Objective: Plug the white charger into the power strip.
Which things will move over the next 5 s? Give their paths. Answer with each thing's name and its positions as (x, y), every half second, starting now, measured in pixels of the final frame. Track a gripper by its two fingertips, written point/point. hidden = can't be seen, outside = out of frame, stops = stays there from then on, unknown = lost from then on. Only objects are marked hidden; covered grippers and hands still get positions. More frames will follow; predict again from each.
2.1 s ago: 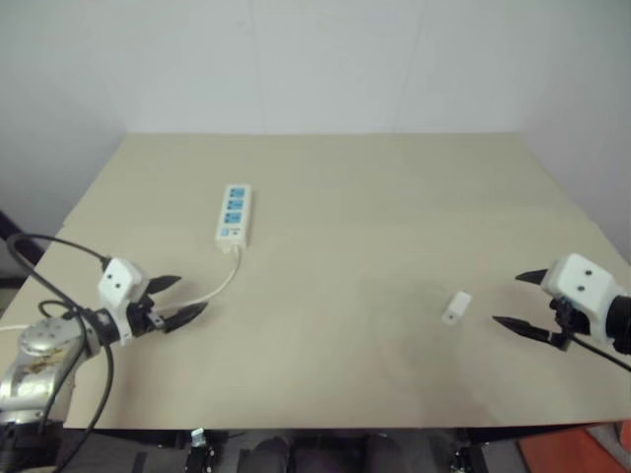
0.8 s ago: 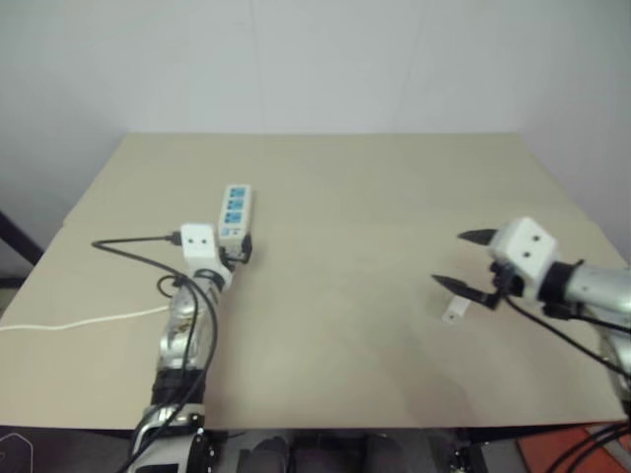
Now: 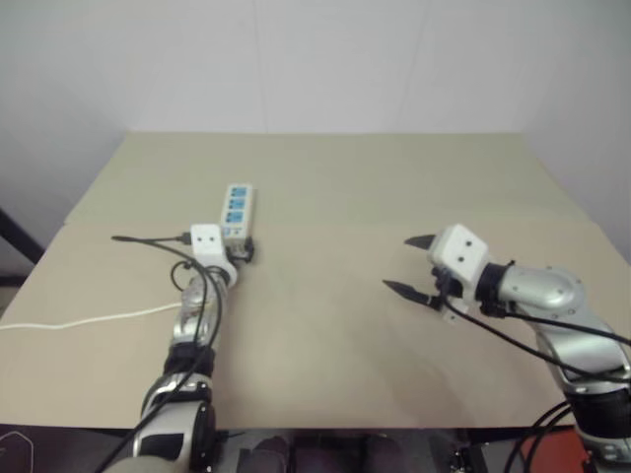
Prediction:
white power strip with blue sockets: (236, 217) (238, 217) (252, 217) (304, 268) (339, 327) (350, 323) stops
white charger: (456, 307) (456, 307) (456, 307) (456, 307) (456, 307) (456, 307) hidden hidden (456, 307) (420, 272) (369, 238)
left gripper: (215, 237)/(250, 236) (222, 231)/(255, 230) (233, 231)/(260, 233) (264, 265)/(288, 291) (298, 308)/(306, 345) (309, 304)/(318, 341) (310, 304)/(318, 341) (309, 304)/(318, 342) (308, 305)/(318, 343) (309, 306)/(318, 344) (312, 309)/(318, 348)
right gripper: (403, 241)/(382, 281) (407, 245)/(385, 284) (409, 249)/(387, 288) (453, 250)/(432, 291) (448, 270)/(468, 315) (426, 293)/(463, 323) (426, 302)/(467, 323) (431, 307)/(462, 323) (437, 313)/(457, 322) (406, 269)/(419, 282) (359, 224)/(354, 243)

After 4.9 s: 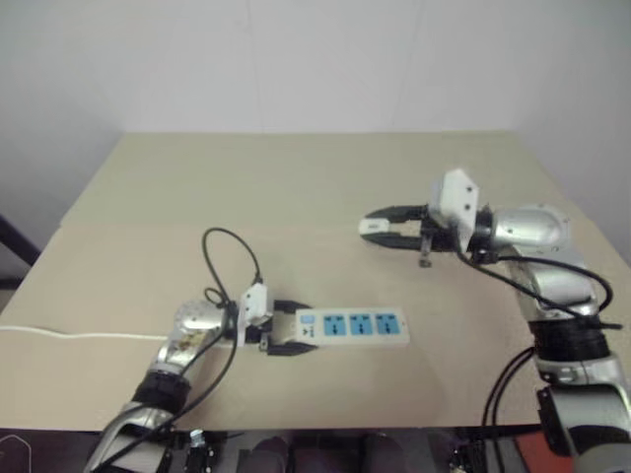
white charger: (375, 230) (346, 271) (339, 290) (334, 300) (333, 304) (333, 306) (332, 309) (333, 312) stops
right gripper: (364, 217)/(360, 236) (337, 251)/(331, 268) (329, 272)/(325, 288) (324, 282)/(320, 299) (323, 286)/(319, 303) (323, 288)/(319, 305) (323, 292)/(319, 310) (323, 296)/(321, 314) (323, 297)/(321, 315) (323, 298)/(321, 321) (323, 298)/(321, 331)

